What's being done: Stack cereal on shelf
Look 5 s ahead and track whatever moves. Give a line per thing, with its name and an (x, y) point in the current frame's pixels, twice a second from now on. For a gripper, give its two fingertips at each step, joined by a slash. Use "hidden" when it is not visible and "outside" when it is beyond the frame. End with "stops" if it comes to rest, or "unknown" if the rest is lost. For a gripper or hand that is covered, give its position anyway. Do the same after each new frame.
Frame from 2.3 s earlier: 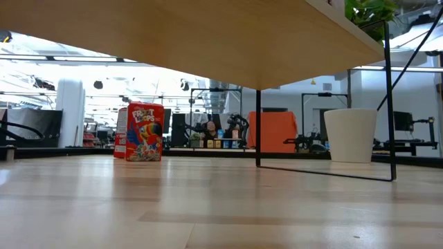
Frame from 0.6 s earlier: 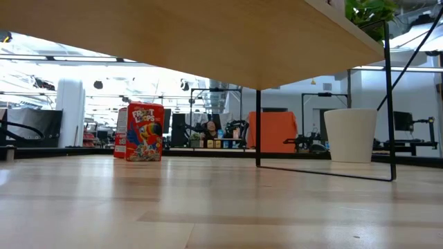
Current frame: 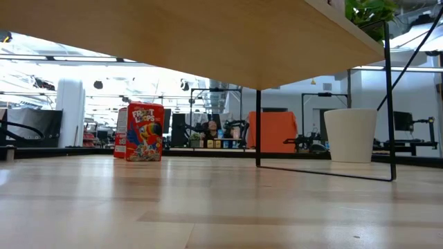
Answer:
left gripper: outside outside outside outside outside outside (119, 57)/(111, 50) (124, 61)/(118, 55) (129, 65)/(125, 59) outside outside

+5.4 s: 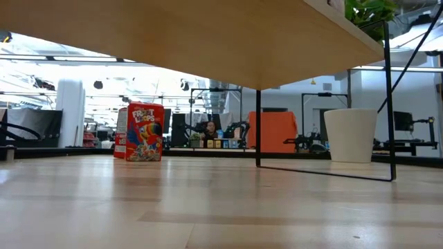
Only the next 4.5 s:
red Froot Loops cereal box: hidden hidden hidden (150, 89) (138, 141) stops
left gripper: outside outside outside outside outside outside (112, 105)/(114, 97) (130, 102)/(129, 91) (129, 119)/(136, 114) (129, 120)/(135, 115)

